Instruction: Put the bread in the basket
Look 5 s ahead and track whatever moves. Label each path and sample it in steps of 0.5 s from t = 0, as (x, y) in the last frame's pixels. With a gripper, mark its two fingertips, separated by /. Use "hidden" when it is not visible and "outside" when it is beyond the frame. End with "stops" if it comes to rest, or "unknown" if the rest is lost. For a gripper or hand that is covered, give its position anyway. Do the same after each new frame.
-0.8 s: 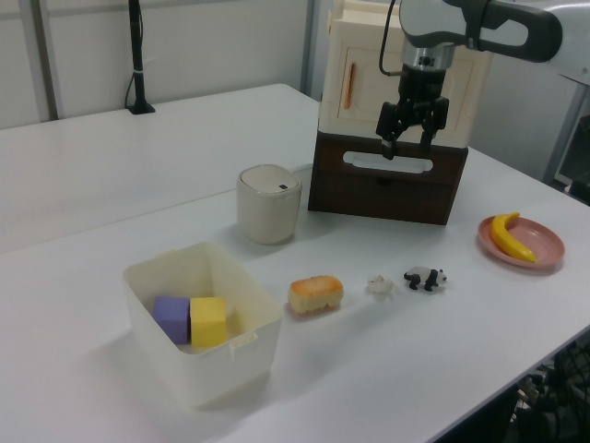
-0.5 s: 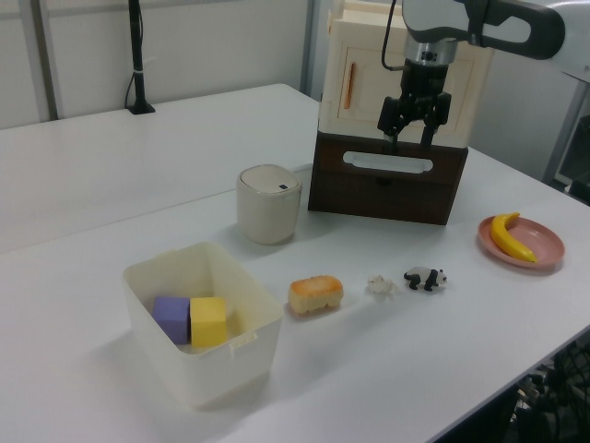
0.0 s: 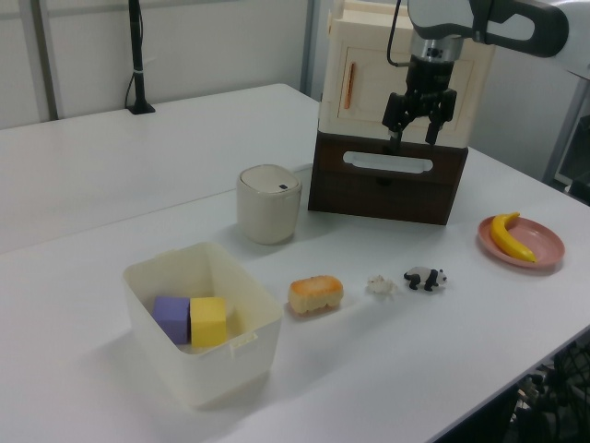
toy bread loaf: (315, 293) (315, 293) (315, 293) (315, 293) (315, 293) (315, 293) (315, 293) (315, 293) (315, 293) (313, 291) (303, 241)
gripper: (429, 144)/(395, 150) (426, 147)/(393, 153) (416, 150)/(383, 157) (380, 171)/(359, 189) (360, 198)/(359, 221) (337, 234)/(344, 261) (328, 261)/(339, 288) (327, 273)/(340, 300) (321, 277)/(332, 300) (323, 286)/(325, 289) (316, 241)/(316, 244)

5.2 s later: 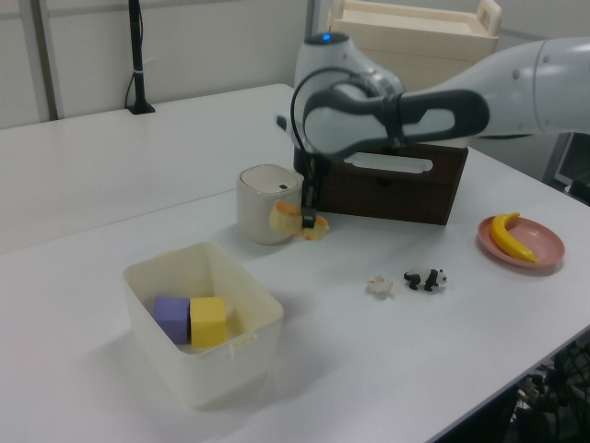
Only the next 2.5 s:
toy bread loaf: (299, 221) (262, 221) (229, 248) (220, 322) hidden hidden
gripper: (309, 222)/(308, 225) (275, 222)/(272, 226) (243, 250)/(238, 255) (246, 248)/(226, 271) (263, 234)/(233, 260) (362, 152)/(326, 164)

